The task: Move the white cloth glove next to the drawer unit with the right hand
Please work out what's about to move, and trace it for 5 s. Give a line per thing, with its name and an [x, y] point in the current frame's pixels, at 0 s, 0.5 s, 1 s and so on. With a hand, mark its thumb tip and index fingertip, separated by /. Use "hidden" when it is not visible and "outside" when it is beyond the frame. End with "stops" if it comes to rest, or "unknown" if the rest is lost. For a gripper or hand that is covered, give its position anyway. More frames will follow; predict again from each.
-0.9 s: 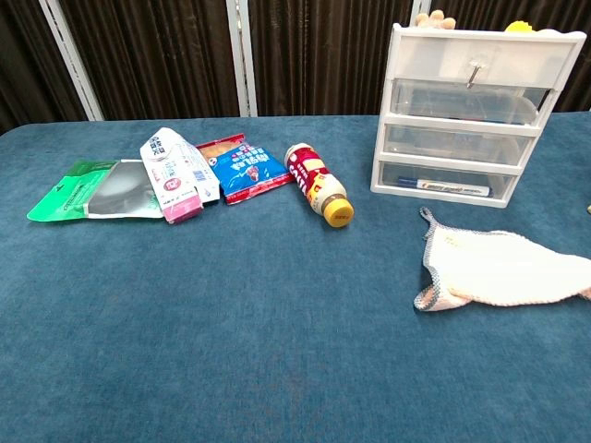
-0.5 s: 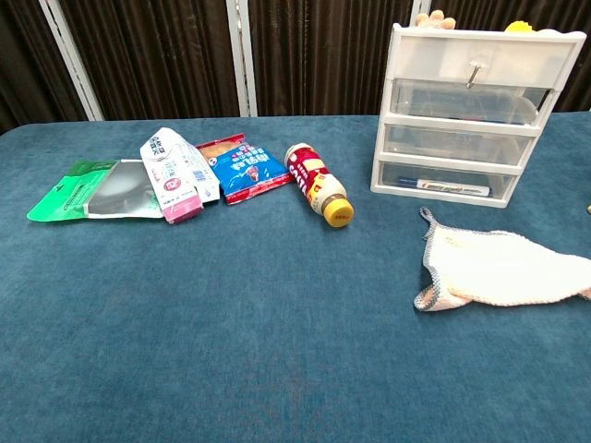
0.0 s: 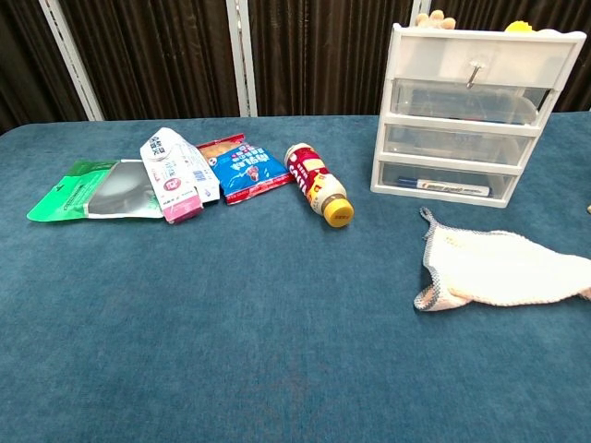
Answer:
white-pink cloth towel: [501, 266] [501, 266] [501, 266] [500, 271] [508, 293] [518, 258] [527, 194] [528, 132] [521, 113] [519, 118] [519, 126]
right robot hand: outside [551, 292]/[521, 181] [514, 310]/[490, 221] [491, 319]/[469, 244] [489, 306]/[484, 260] [504, 249]/[494, 210] [526, 180]/[513, 138] [533, 118]/[520, 75] [523, 98]/[512, 57] [518, 102]/[509, 63] [516, 110]/[507, 73]

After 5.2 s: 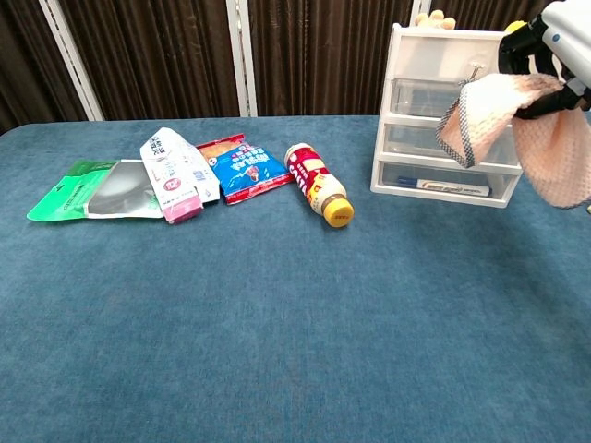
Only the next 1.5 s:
white-pink cloth towel: [517, 130] [511, 151] [486, 184] [455, 199]
right robot hand: [514, 114]/[505, 77] [507, 137]/[487, 89] [527, 184]/[490, 95] [563, 214]/[525, 90]

